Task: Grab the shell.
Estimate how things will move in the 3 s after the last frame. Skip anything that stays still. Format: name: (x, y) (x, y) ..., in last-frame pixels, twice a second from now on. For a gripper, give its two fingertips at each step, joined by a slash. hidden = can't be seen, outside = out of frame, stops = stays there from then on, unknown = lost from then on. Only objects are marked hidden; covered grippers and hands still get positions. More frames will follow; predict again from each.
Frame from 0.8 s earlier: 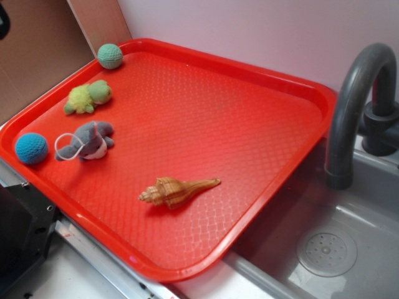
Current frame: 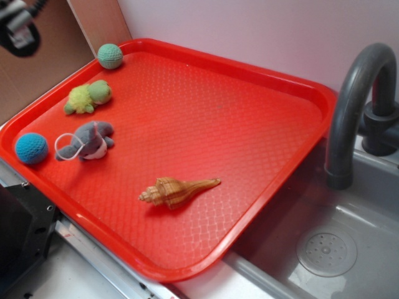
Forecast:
robot's right gripper: (8, 31)/(32, 49) (81, 60)/(106, 89) (122, 114)/(143, 147) (149, 140)/(165, 177) (170, 175)/(183, 213) (180, 193)/(189, 227) (170, 177)/(180, 208)

